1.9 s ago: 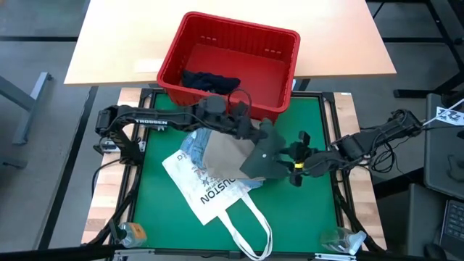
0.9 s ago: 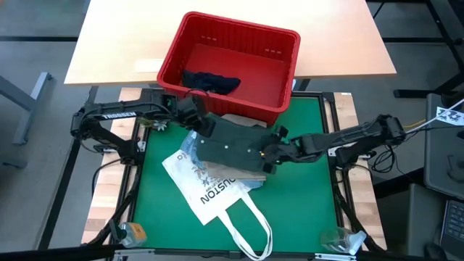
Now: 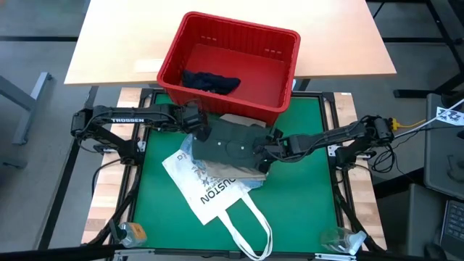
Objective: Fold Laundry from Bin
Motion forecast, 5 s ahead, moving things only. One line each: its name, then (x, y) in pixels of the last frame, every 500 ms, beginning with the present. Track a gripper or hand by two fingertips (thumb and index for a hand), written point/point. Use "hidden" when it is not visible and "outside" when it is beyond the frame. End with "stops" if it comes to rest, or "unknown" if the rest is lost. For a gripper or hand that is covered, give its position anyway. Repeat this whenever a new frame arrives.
robot's left gripper: (196, 123)/(198, 124) (194, 121)/(199, 125) (194, 122)/(198, 125) (190, 115)/(195, 118) (198, 121)/(203, 125) (200, 127)/(204, 131) (198, 124)/(202, 128) (201, 145)/(204, 150) (200, 151)/(203, 156) (199, 156)/(202, 161) (198, 150)/(201, 155)
robot's right gripper: (257, 151)/(260, 144) (257, 151)/(260, 144) (258, 145)/(262, 138) (256, 144)/(260, 137) (261, 137)/(265, 131) (265, 139)/(269, 133) (266, 137)/(270, 131) (258, 155)/(261, 148) (259, 165)/(262, 158) (260, 167)/(263, 160) (262, 161)/(265, 154)

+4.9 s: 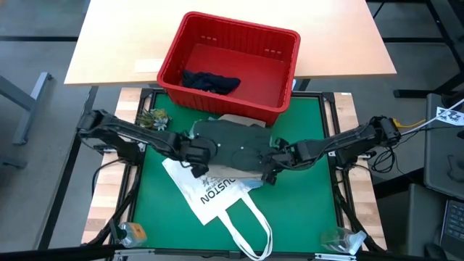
robot's left gripper: (198, 152)/(201, 157) (200, 138)/(203, 143) (203, 128)/(207, 132) (205, 127)/(209, 131) (207, 130)/(211, 134) (208, 125)/(212, 129) (200, 113)/(204, 116) (199, 111)/(203, 115) (197, 99)/(202, 102) (198, 66)/(204, 69) (208, 46)/(213, 49)
robot's right gripper: (262, 165)/(265, 159) (255, 149)/(258, 141) (252, 148)/(255, 140) (252, 152)/(255, 145) (253, 154)/(256, 147) (262, 148)/(265, 140) (282, 108)/(288, 101) (282, 101)/(287, 97) (271, 100)/(276, 96) (268, 106)/(272, 101) (262, 109)/(266, 103)

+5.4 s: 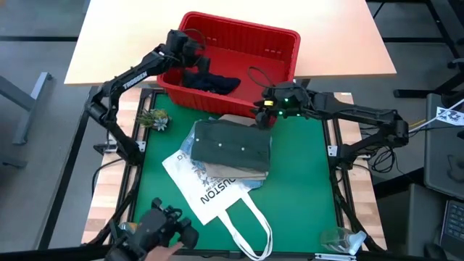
navy Puma boxer briefs: (217, 83) (217, 83) (218, 84) (219, 85) (221, 85) (221, 84) (220, 81) (222, 73) (234, 63) (240, 66) (243, 71)
human hand: (182, 244)/(162, 239) (181, 250)/(162, 243) (182, 254)/(164, 248) (184, 253)/(167, 247) (186, 247)/(170, 241) (186, 244)/(170, 240) (187, 242)/(169, 239) (191, 249)/(172, 244) (190, 258)/(176, 252) outside outside
robot's left gripper: (205, 58)/(209, 60) (203, 74)/(207, 77) (203, 83)/(207, 86) (203, 80)/(207, 82) (207, 90)/(210, 92) (211, 90)/(211, 90) (214, 74)/(214, 74) (225, 58)/(225, 58) (231, 48)/(231, 48) (236, 48)/(236, 48) (240, 54)/(240, 54)
robot's right gripper: (251, 109)/(255, 104) (241, 107)/(245, 102) (239, 108)/(243, 103) (239, 108)/(243, 103) (239, 108)/(243, 103) (241, 108)/(245, 103) (254, 108)/(258, 103) (260, 108)/(264, 103) (265, 93)/(271, 87) (256, 88)/(261, 81) (247, 94)/(252, 87)

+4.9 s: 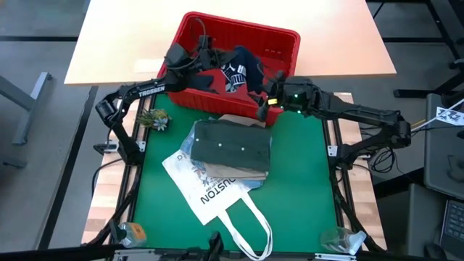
navy Puma boxer briefs: (242, 70) (245, 76) (246, 80) (248, 82) (256, 84) (273, 93) (274, 89) (273, 86) (265, 87) (257, 89) (256, 89)
robot's left gripper: (239, 52)/(239, 52) (244, 62)/(244, 62) (247, 68)/(247, 68) (246, 69)/(246, 69) (246, 66)/(246, 66) (248, 64)/(248, 67) (260, 98)/(258, 103) (270, 111)/(271, 117) (261, 120)/(264, 125) (249, 123)/(253, 126) (257, 127)/(260, 129)
robot's right gripper: (249, 93)/(254, 85) (246, 91)/(251, 83) (247, 91)/(251, 83) (253, 90)/(253, 89) (277, 86)/(277, 86) (294, 65)/(295, 64) (300, 57)/(301, 57) (292, 58)/(293, 58) (277, 59)/(277, 59) (267, 62)/(267, 62) (263, 62)/(263, 62)

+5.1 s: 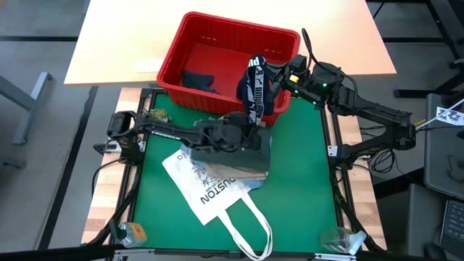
navy Puma boxer briefs: (255, 88) (255, 88) (255, 88) (255, 88) (254, 88) (254, 88) (254, 90) (254, 92) (257, 95) (258, 101) (253, 119)
robot's left gripper: (256, 125)/(260, 127) (249, 121)/(253, 123) (246, 123)/(251, 125) (247, 120)/(251, 121) (251, 122)/(255, 123) (248, 118)/(252, 120) (240, 114)/(245, 115) (243, 115)/(243, 115) (236, 107)/(236, 107) (216, 91)/(216, 91) (211, 131)/(211, 131)
robot's right gripper: (263, 63)/(263, 62) (263, 62)/(263, 62) (263, 63)/(263, 62) (263, 63)/(263, 63) (263, 63)/(263, 63) (263, 63)/(263, 62) (261, 64)/(262, 64) (264, 69)/(264, 69) (287, 70)/(287, 70) (304, 83)/(304, 83) (309, 119)/(309, 119)

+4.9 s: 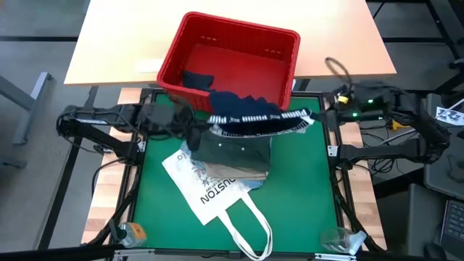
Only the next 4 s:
navy Puma boxer briefs: (254, 117) (246, 130) (244, 153) (241, 177) (236, 198) (231, 209) (229, 215) stops
robot's left gripper: (214, 123)/(214, 123) (210, 153)/(210, 153) (206, 177)/(206, 177) (197, 210)/(197, 210) (190, 223)/(190, 223) (182, 238)/(182, 238) (177, 241)/(177, 241) (178, 238)/(178, 243) (199, 226)/(200, 232)
robot's right gripper: (309, 114)/(309, 114) (299, 140)/(300, 140) (297, 170)/(297, 170) (297, 207)/(297, 207) (291, 228)/(291, 228) (279, 235)/(279, 234) (271, 246)/(271, 243) (275, 247)/(275, 239) (264, 217)/(263, 208)

